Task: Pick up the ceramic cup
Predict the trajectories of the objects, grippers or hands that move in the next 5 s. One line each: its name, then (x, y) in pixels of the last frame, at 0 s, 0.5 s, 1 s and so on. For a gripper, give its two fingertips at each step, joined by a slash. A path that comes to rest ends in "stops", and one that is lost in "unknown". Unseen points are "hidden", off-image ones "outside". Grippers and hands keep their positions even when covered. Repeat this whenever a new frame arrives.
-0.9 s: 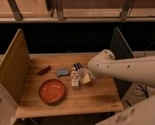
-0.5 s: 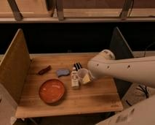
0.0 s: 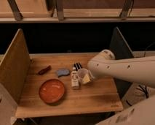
robot's right gripper: (86, 82)/(102, 74) (86, 82)/(102, 74) (86, 82)/(102, 74) (82, 83)/(97, 74) (80, 85)/(94, 75) (77, 84)/(90, 73) (78, 84)/(90, 73) (76, 86)/(87, 75) (75, 86)/(84, 75) (75, 83)/(81, 76) (80, 77)/(81, 76)

